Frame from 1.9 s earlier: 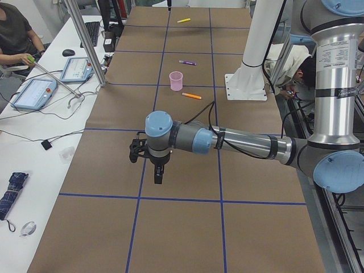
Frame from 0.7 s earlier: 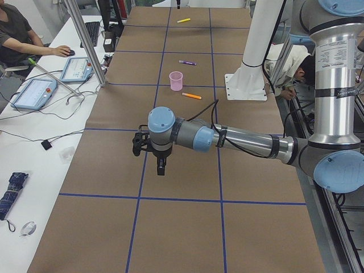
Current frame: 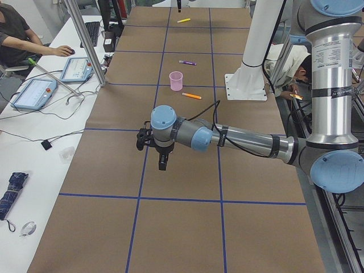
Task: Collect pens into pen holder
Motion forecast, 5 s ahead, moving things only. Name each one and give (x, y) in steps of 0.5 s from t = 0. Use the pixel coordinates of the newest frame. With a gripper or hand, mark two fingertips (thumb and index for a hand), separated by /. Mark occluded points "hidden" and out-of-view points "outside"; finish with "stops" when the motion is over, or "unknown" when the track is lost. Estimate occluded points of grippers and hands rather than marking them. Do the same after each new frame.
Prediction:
yellow pen: (184, 20) (184, 20) (184, 20) (184, 20) (183, 20) (183, 20) (183, 20) (176, 23) (167, 27) (164, 37) (166, 53)
seated person's hand: (69, 55)/(74, 52) (69, 55)/(74, 52) (69, 55)/(74, 52) (69, 55)/(74, 52) (71, 50)/(75, 47) (73, 43)/(76, 40) (74, 36)/(78, 33) (75, 37)/(78, 34) (74, 42)/(78, 39) (72, 47)/(77, 45) (70, 52)/(75, 50)
robot's left gripper: (164, 168)/(167, 150) (163, 166)/(167, 148) (163, 165)/(166, 148) (163, 165)/(166, 148) (162, 165)/(166, 148) (162, 165)/(166, 148) (162, 165)/(166, 147) (162, 161)/(166, 144) (162, 158)/(167, 141) (162, 156)/(167, 138) (162, 153)/(167, 135)
robot's right gripper: (180, 12)/(179, 7) (182, 16)/(181, 11) (184, 20)/(182, 16) (185, 22)/(183, 18) (184, 23)/(182, 20) (184, 23)/(182, 21) (183, 23)/(183, 22) (175, 20)/(174, 19) (164, 22)/(164, 21) (160, 44)/(161, 43) (163, 57)/(164, 57)

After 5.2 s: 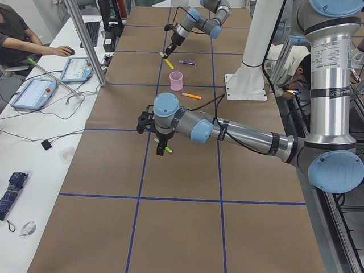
yellow pen: (167, 60) (170, 68) (174, 76) (176, 80) stops
seated person's hand: (69, 55)/(74, 52) (58, 51)/(62, 50) (46, 47)/(50, 48) (40, 48)/(44, 50) (40, 52)/(43, 54) (39, 56)/(42, 58) stops
robot's left gripper: (162, 152)/(167, 135) (161, 151)/(167, 134) (160, 146)/(166, 129) (160, 137)/(166, 122) (164, 140)/(173, 129) (156, 138)/(166, 130) (155, 143)/(164, 136) (155, 146)/(163, 139) stops
robot's right gripper: (164, 59)/(165, 59) (169, 63)/(169, 63) (170, 67)/(171, 66) (168, 56)/(171, 54) (166, 36)/(169, 34) (170, 28)/(171, 25) stops

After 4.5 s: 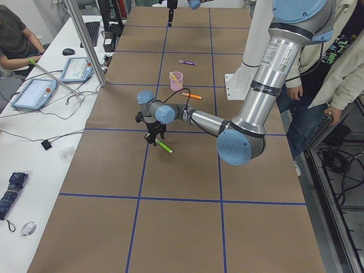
green pen: (163, 146) (163, 146) (163, 146) (164, 134) (164, 113) (165, 91) (166, 74) (168, 67) (169, 67) (171, 69) (174, 71)
robot's left gripper: (156, 146)/(163, 139) (156, 146)/(164, 140) (158, 146)/(164, 141) (162, 145)/(165, 142) (162, 131)/(164, 129) (160, 95)/(161, 94) (164, 68)/(166, 67) (163, 64)/(165, 63) (166, 64)/(167, 64) (170, 65)/(172, 64) (174, 69)/(175, 69)

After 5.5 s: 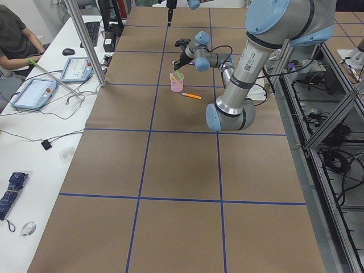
green pen: (177, 73) (177, 78) (177, 82) hidden hidden hidden hidden hidden hidden hidden hidden
robot's left gripper: (175, 70)/(177, 69) (171, 68)/(179, 65) (167, 79)/(176, 74) (167, 97)/(173, 86) (170, 102)/(174, 90) (170, 101)/(175, 88) (170, 101)/(175, 88) (170, 101)/(175, 88) (170, 100)/(175, 88) (170, 99)/(175, 87) (169, 97)/(174, 85)
robot's right gripper: (169, 27)/(170, 23) (170, 28)/(170, 24) (171, 42)/(173, 37) (177, 55)/(180, 49) (180, 61)/(183, 56) (181, 64)/(184, 59) (184, 66)/(186, 61) (184, 65)/(187, 61) (185, 65)/(187, 62) (186, 64)/(186, 62) (178, 56)/(179, 55)

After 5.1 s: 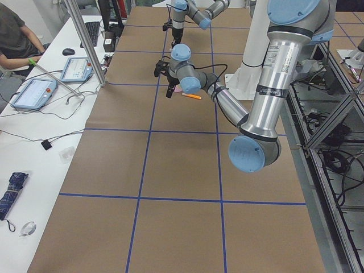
purple pen: hidden hidden (171, 57) hidden hidden hidden hidden hidden hidden (179, 81) (179, 81)
robot's left gripper: (169, 97)/(174, 84) (168, 97)/(173, 85) (167, 101)/(172, 88) (167, 102)/(172, 90) (167, 102)/(171, 89) (165, 100)/(170, 87) (171, 92)/(177, 81) (181, 93)/(189, 86) (182, 95)/(188, 89) (186, 97)/(191, 91) (186, 98)/(191, 93)
robot's right gripper: (176, 55)/(177, 54) (169, 50)/(170, 50) (169, 55)/(170, 54) (169, 63)/(170, 62) (173, 68)/(174, 65) (173, 63)/(176, 58) (168, 49)/(170, 44) (165, 40)/(167, 35) stops

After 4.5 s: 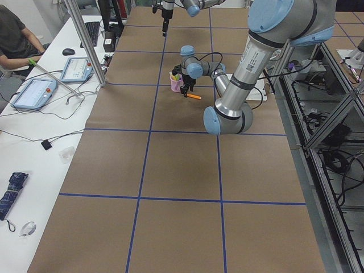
orange pen: (192, 96) (192, 96) (192, 96) (192, 96) (192, 96) (191, 95) (182, 83) (176, 76) (173, 72) (171, 71) (176, 80)
robot's left gripper: (186, 97)/(192, 92) (186, 98)/(191, 93) (186, 98)/(191, 94) (186, 99)/(191, 95) (187, 99)/(190, 95) (189, 96)/(190, 95) (178, 84)/(180, 83) (169, 70)/(170, 68) (165, 65)/(166, 64) (167, 69)/(168, 67) (168, 71)/(171, 66)

